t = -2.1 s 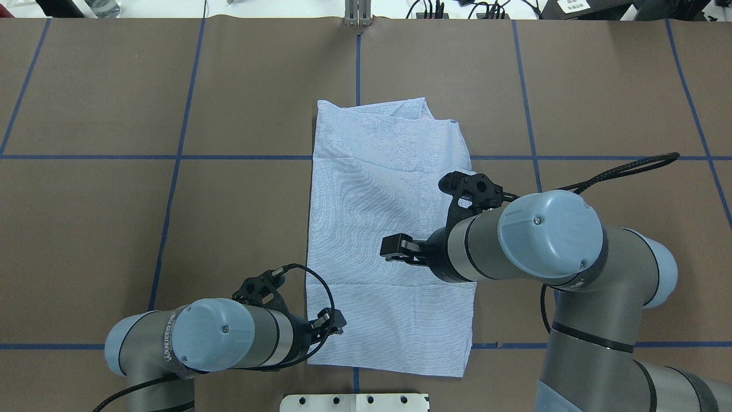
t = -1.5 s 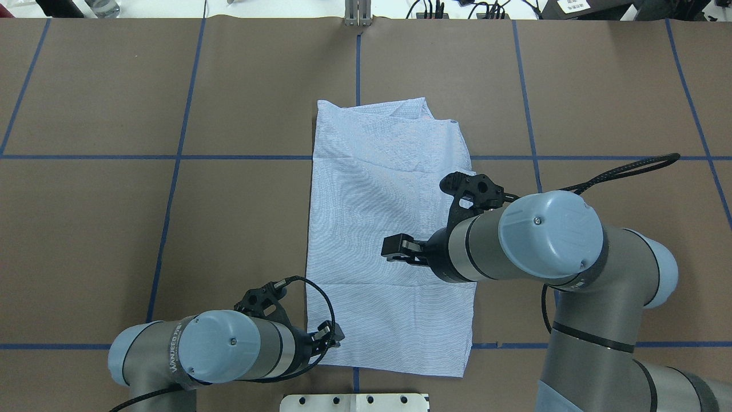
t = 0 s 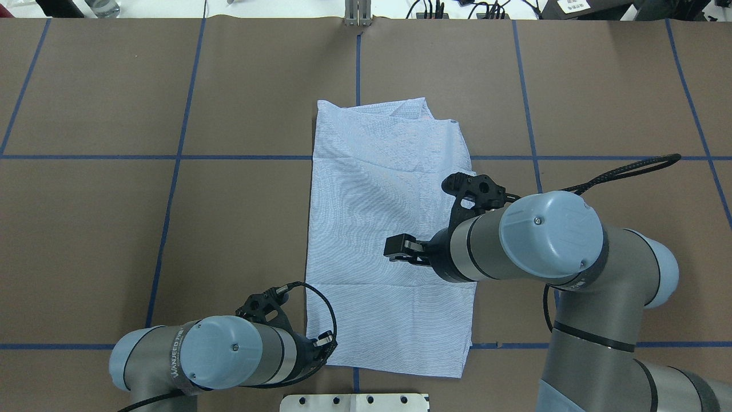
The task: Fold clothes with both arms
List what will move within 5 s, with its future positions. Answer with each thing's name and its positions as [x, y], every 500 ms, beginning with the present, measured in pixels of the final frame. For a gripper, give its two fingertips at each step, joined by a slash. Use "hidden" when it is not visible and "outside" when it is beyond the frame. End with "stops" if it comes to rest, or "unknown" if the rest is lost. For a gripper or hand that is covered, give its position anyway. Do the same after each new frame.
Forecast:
robot's left gripper: [320, 360]/[324, 357] [322, 349]/[323, 348] [320, 338]/[320, 338] [320, 336]/[320, 336] [318, 331]/[319, 331] stops
robot's right gripper: [394, 256]/[441, 269] [398, 267]/[445, 281] [414, 324]/[458, 344] [426, 365]/[469, 388] [431, 343]/[472, 367] [430, 341]/[472, 365] [421, 341]/[462, 364] [421, 342]/[462, 364] [424, 346]/[465, 368] [424, 346]/[463, 368] [430, 343]/[452, 356]

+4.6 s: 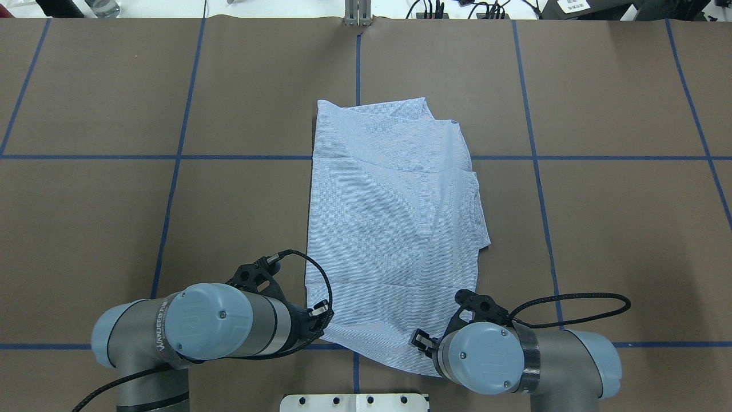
light blue striped shirt: [393, 235] [393, 235] [393, 235] [393, 236] [391, 248] [388, 268] [383, 281] [377, 294] [374, 294] [373, 280] [373, 266]
robot's left gripper: [319, 330]/[320, 330] [319, 330]/[320, 330] [319, 330]/[320, 329] [323, 331]/[323, 331] [319, 346]/[319, 346] [306, 374]/[306, 373] outside outside [308, 359]/[309, 358] [309, 280]/[310, 279] [308, 226]/[308, 225]
robot's right gripper: [425, 346]/[462, 366] [432, 344]/[449, 354] [440, 347]/[441, 348] [439, 344]/[440, 344] [436, 365]/[437, 365] [444, 390]/[444, 391] outside outside [439, 351]/[439, 351] [431, 275]/[432, 276] [424, 227]/[424, 227]

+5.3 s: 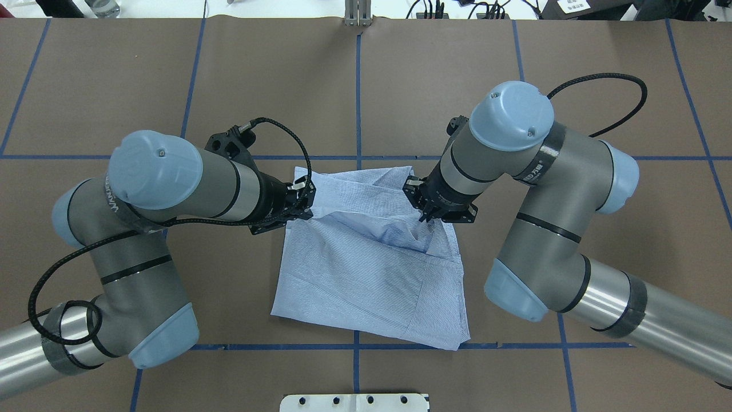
light blue striped shirt: [373, 259] [372, 238] [377, 228] [381, 220] [380, 216] stops
robot's left gripper: [308, 205]/[309, 205] [307, 182]/[307, 181] [312, 175]/[313, 174] [320, 167]/[321, 167] [323, 161]/[323, 160] [319, 155]/[319, 154] [320, 150]/[320, 150] [289, 125]/[311, 105] [264, 122]/[296, 93] stops
robot's right gripper: [423, 211]/[423, 211] [426, 189]/[426, 189] [435, 174]/[435, 175] [434, 166]/[434, 166] [426, 160]/[427, 160] [429, 161]/[430, 161] [426, 158]/[436, 163] [413, 128]/[449, 147] [396, 140]/[437, 152] [399, 167]/[436, 161] [401, 186]/[431, 175]

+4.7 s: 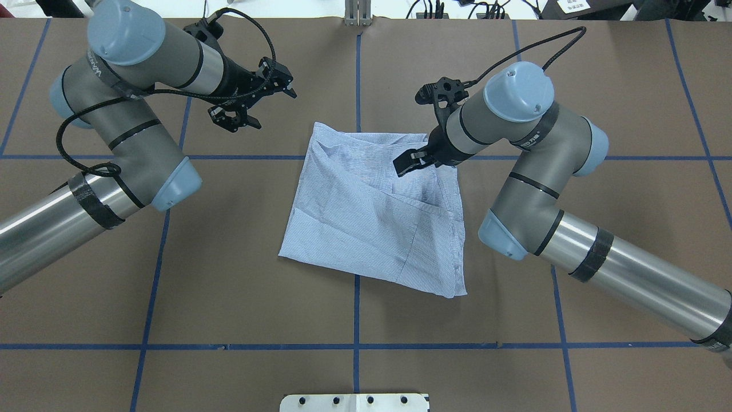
light blue striped shirt: [379, 212] [379, 212] [379, 212] [379, 212] [377, 208] [381, 203] [386, 197] [391, 192] stops
robot's left gripper: [261, 123]/[293, 96] [261, 123]/[293, 95] [260, 123]/[293, 95] [261, 123]/[293, 95] [262, 123]/[294, 95] [263, 122]/[296, 94] [264, 122]/[296, 94] [243, 115]/[276, 89] [157, 106]/[194, 91] [46, 105]/[87, 103] outside
robot's right gripper: [399, 174]/[434, 165] [401, 194]/[428, 184] [402, 206]/[421, 198] [411, 205]/[412, 205] [417, 191]/[418, 190] [430, 169]/[430, 169] [426, 172]/[439, 168] [432, 145]/[466, 141] [489, 111]/[532, 112] [583, 112]/[632, 118] [709, 134]/outside

